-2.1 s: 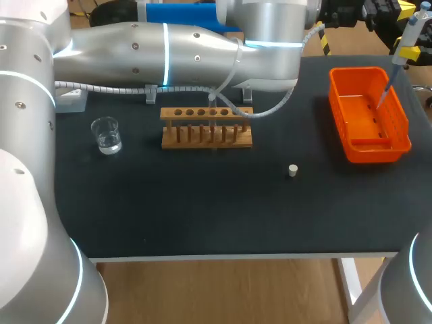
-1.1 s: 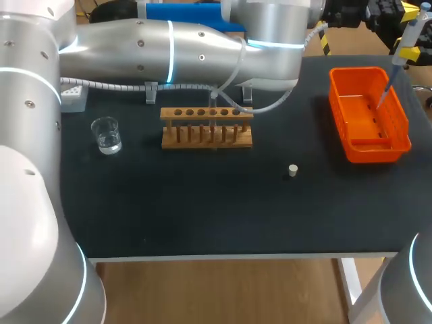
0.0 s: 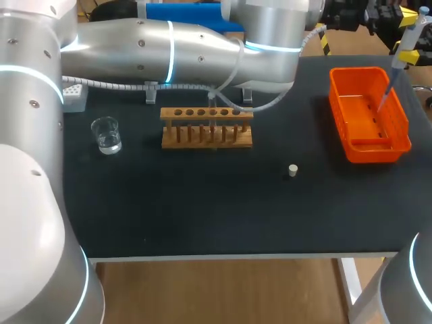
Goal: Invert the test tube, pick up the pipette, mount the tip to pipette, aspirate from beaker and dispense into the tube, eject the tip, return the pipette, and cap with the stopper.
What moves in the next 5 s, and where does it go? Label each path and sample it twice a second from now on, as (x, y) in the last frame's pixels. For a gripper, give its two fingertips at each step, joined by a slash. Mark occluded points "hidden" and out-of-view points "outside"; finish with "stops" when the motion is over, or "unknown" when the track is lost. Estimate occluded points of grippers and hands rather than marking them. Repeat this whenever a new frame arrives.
clear pipette tip: (382, 103) (382, 104) (382, 105) (375, 117) (367, 129) (362, 136) stops
robot's left gripper: (418, 17)/(418, 17) (417, 18)/(417, 18) (417, 19)/(417, 19) (415, 22)/(415, 22) (417, 10)/(417, 10) outside outside outside/(377, 8) (323, 17)/(334, 40) (286, 44)/(296, 70) (259, 60)/(268, 84)

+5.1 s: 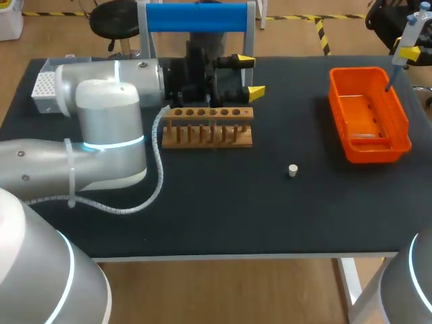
grey and blue pipette: (408, 43) (408, 43) (408, 43) (408, 43) (405, 46) (396, 51) (362, 64) (322, 77) (292, 83) (267, 86) (248, 86)
robot's left gripper: (256, 63)/(265, 87) (243, 66)/(253, 91) (235, 66)/(245, 91) stops
robot's right gripper: (397, 50)/(394, 44) (397, 50)/(394, 44) (397, 50)/(394, 44) (397, 50)/(394, 44) (397, 50)/(394, 44) (387, 59)/(384, 53) (353, 71)/(349, 65) (310, 88)/(307, 81) (281, 92)/(278, 85) (257, 96)/(253, 89) (239, 96)/(235, 89)

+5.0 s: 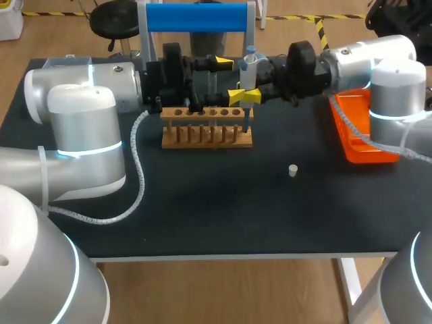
grey and blue pipette: (248, 86) (242, 86) (236, 86) (233, 87) stops
robot's left gripper: (234, 65)/(244, 90) (234, 65)/(244, 90) (234, 65)/(244, 90) (236, 69)/(242, 85) (236, 71)/(241, 82) stops
robot's right gripper: (239, 96)/(235, 89) (229, 98)/(226, 91) (224, 97)/(220, 90) (223, 96)/(220, 89) (222, 97)/(219, 90) (222, 98)/(218, 91) (239, 103)/(226, 80) (271, 86)/(264, 63) (254, 56)/(253, 34) (235, 47)/(237, 27) (231, 40)/(236, 20)

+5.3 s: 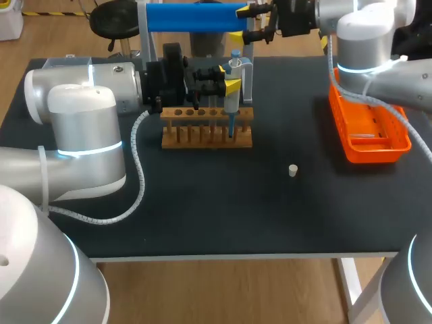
grey and blue pipette: (233, 90) (233, 90) (233, 90) (233, 90) (224, 88) (194, 79) (161, 66) (161, 57) (161, 48) (162, 42) (162, 38)
robot's left gripper: (238, 74)/(241, 80) (238, 74)/(241, 80) (238, 74)/(241, 80) (238, 74)/(241, 80) (237, 73)/(240, 80) (190, 64)/(195, 69) (157, 48)/(164, 52) (155, 37)/(162, 40) (156, 31)/(164, 33) (159, 23)/(167, 25) (157, 20)/(166, 21)

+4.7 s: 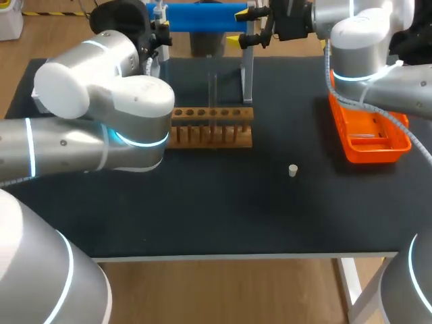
grey and blue pipette: (162, 40) (162, 37) (162, 33) (163, 28) (164, 24) (165, 20) hidden hidden hidden hidden hidden
robot's left gripper: (158, 22)/(166, 23) (157, 19)/(166, 20) (156, 17)/(165, 17) (157, 13)/(166, 14) (159, 11)/(167, 11) (159, 11)/(168, 12) (160, 15)/(169, 15) (161, 18)/(169, 18) (153, 16)/(179, 16) (152, 5)/(184, 6) (166, 13)/(198, 17)

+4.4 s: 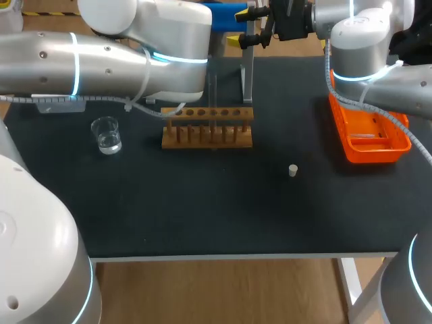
robot's left gripper: (151, 7)/(183, 7) (163, 10)/(195, 13) (174, 22)/(204, 35) (180, 43)/(201, 62) (186, 57)/(200, 79) (200, 63)/(209, 85) (212, 68)/(218, 91) (219, 77)/(227, 99) (221, 80)/(227, 103) stops

